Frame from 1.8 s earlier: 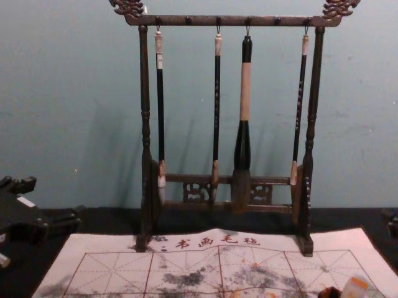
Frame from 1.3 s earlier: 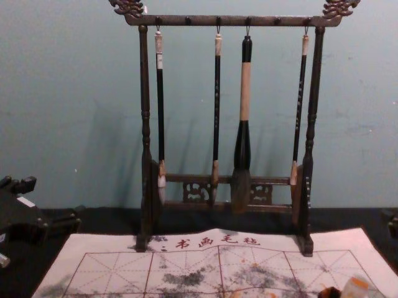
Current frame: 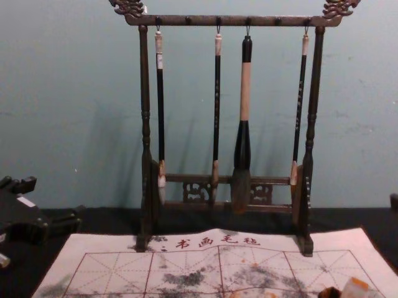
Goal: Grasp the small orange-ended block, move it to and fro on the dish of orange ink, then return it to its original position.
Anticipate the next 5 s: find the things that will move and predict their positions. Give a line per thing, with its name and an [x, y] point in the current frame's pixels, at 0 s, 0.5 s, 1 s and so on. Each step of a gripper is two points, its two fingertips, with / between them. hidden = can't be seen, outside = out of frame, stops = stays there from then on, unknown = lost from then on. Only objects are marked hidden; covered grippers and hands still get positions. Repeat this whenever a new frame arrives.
robot's right gripper: [397, 199]/outside [394, 223]/outside [375, 281]/outside outside/[392, 261] outside/[381, 264] outside/[376, 264] outside/[376, 264] [354, 293]/[369, 271] [364, 285]/[367, 279] [364, 284]/[368, 280] [364, 277]/[368, 272]

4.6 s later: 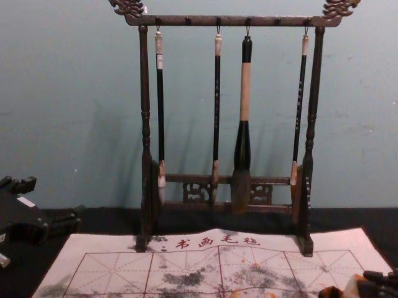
small orange-ended block: [349, 297] [347, 291] [343, 270] [338, 240] [326, 220] [285, 240] [265, 265] [250, 291] [234, 297] [228, 297] [234, 288]
robot's right gripper: [364, 285]/[367, 280] [364, 274]/[367, 270] [363, 266]/[366, 261] [374, 226]/[377, 221] [342, 196]/[346, 191] [297, 219]/[300, 214] [276, 251]/[279, 244] [261, 273]/[263, 266] [245, 286]/[247, 278] [237, 282]/[239, 275] [241, 269]/[244, 263]

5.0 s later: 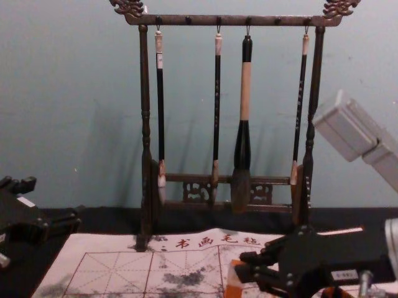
small orange-ended block: [234, 288] [245, 293] [243, 295] [231, 295] [226, 296] [232, 297] [237, 297] [229, 297] [220, 297] [228, 293] [228, 293]
robot's right gripper: [241, 269]/[244, 263] [258, 270]/[260, 263] [254, 291]/[256, 284] [234, 284]/[237, 277] [234, 275]/[236, 268] [248, 271]/[251, 265] [253, 288]/[256, 281] [239, 291]/[241, 284] [227, 285]/[230, 278] [233, 274]/[236, 268] [250, 272]/[252, 265]

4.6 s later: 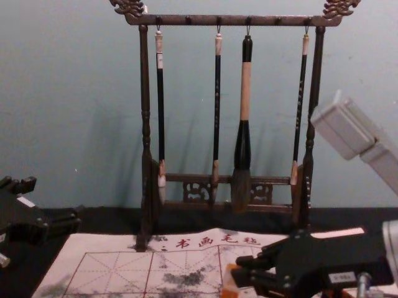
small orange-ended block: [230, 291] [228, 294] [226, 296] [226, 297] [232, 297] [239, 296] [241, 295] [237, 294] [256, 267] [303, 243] [346, 246]
robot's right gripper: [237, 273]/[240, 267] [252, 274]/[254, 267] [251, 291]/[253, 284] [230, 293]/[233, 286] [226, 279]/[229, 272] [244, 273]/[247, 267] [252, 283]/[255, 276] [245, 280]/[248, 274] [264, 245]/[267, 239] [317, 220]/[320, 215] [362, 226]/[365, 221]

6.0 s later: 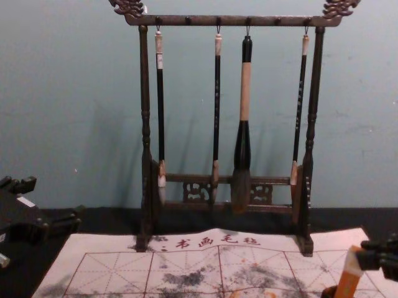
small orange-ended block: [350, 275] [346, 289] [343, 297] [342, 297] [342, 297] [344, 297] [348, 297] stops
robot's right gripper: [362, 255]/[365, 249] [357, 272]/[360, 267] [353, 284]/[356, 278] [354, 287]/[356, 282] [354, 289]/[357, 283] [354, 289]/[357, 283] outside/[357, 276] outside/[362, 267] [336, 238]/[367, 205] [392, 216]/outside outside

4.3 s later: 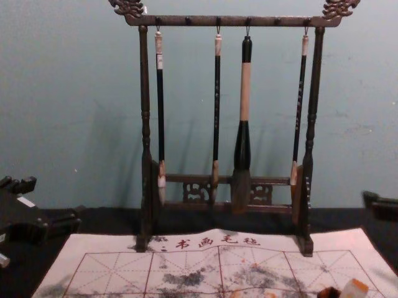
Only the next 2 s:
robot's right gripper: [368, 197]/outside outside stops

